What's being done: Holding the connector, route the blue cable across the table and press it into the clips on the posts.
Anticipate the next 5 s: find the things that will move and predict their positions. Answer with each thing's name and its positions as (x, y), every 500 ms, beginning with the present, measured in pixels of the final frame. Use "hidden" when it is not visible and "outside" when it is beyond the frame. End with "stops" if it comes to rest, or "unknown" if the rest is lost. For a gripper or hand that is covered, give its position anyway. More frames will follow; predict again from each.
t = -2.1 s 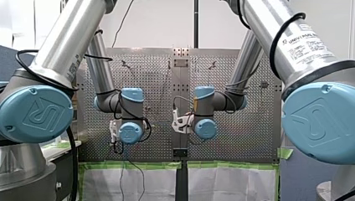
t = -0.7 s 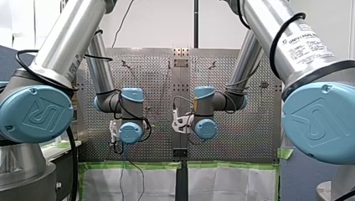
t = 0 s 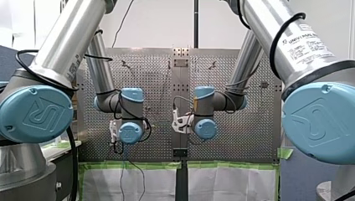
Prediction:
blue cable with connector: (135, 139) (135, 139) (135, 139) (135, 139) (135, 139) (134, 140) (134, 140) (132, 139) (130, 138) (134, 132) (138, 122)
robot's left gripper: (145, 121) (145, 121) (145, 121) (145, 121) (145, 121) (144, 126) (144, 126) (144, 126) (141, 125) (132, 115) (127, 96)
robot's right gripper: (190, 120) (190, 120) (190, 120) (190, 120) (190, 120) (190, 120) (189, 120) (188, 136) (187, 136) (174, 108) (170, 80)

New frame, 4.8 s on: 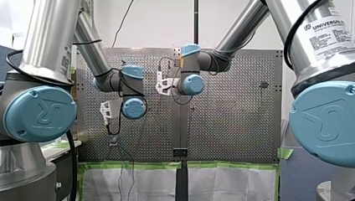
blue cable with connector: (141, 125) (132, 117) (121, 113) (120, 109) (118, 107) stops
robot's left gripper: (131, 103) (122, 90) (116, 77) (120, 68) (116, 61) (115, 58) (116, 60) (114, 62) (114, 65) (113, 66) (111, 69)
robot's right gripper: (170, 90) (169, 81) (161, 79) (157, 66) (154, 67) (152, 61) (153, 65) (152, 67) (153, 64) stops

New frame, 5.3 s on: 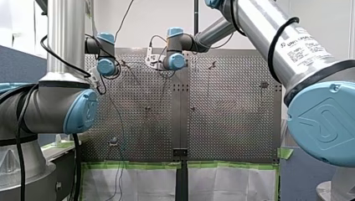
blue cable with connector: (117, 107) (119, 107) (120, 108) (120, 108) (120, 109) (120, 110) (120, 110) (118, 111) (120, 115) stops
robot's left gripper: (115, 68) (116, 67) (121, 63) (129, 62) (134, 61) (135, 64) (134, 65) (131, 70) (133, 80) (133, 97) (135, 107)
robot's right gripper: (156, 66) (157, 66) (157, 67) (158, 67) (159, 67) (159, 68) (160, 68) (159, 68) (161, 79) (163, 94) (166, 112)

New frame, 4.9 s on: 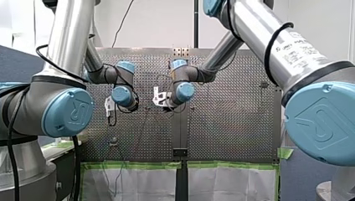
blue cable with connector: (121, 118) (121, 116) (120, 114) (119, 111) (119, 110) (119, 109) (119, 109) (121, 109) (125, 108) (128, 108) (129, 108)
robot's left gripper: (135, 105) (135, 108) (137, 110) (137, 106) (136, 105) (135, 109) (136, 109) (142, 102) (156, 104) (160, 105) (159, 110)
robot's right gripper: (165, 108) (168, 112) (171, 110) (177, 108) (178, 105) (178, 106) (180, 107) (181, 109) (182, 109) stops

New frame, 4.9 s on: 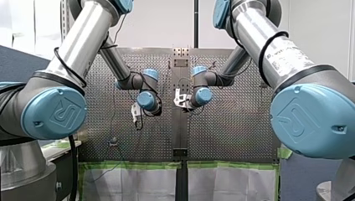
blue cable with connector: (129, 108) (130, 109) (130, 109) (131, 105) (131, 100) (133, 96) (134, 94) (134, 92) (136, 89) (136, 89) (133, 95)
robot's left gripper: (159, 110) (160, 116) (161, 115) (161, 105) (159, 90) (157, 72) (158, 65) (158, 62) (161, 68) (160, 68) (160, 72)
robot's right gripper: (185, 108) (185, 108) (185, 108) (185, 101) (186, 86) (189, 68) (188, 61) (189, 66) (193, 63) (198, 64) (198, 65)

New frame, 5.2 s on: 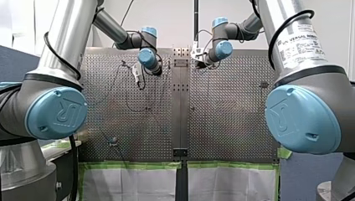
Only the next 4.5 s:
robot's left gripper: (159, 70) (160, 64) (165, 57) (177, 54) (179, 58) (180, 59) (182, 67) (180, 69) (177, 81) (181, 98)
robot's right gripper: (198, 65) (198, 65) (199, 63) (201, 63) (201, 63) (201, 63) (201, 63) (200, 64) (202, 75) (204, 91)

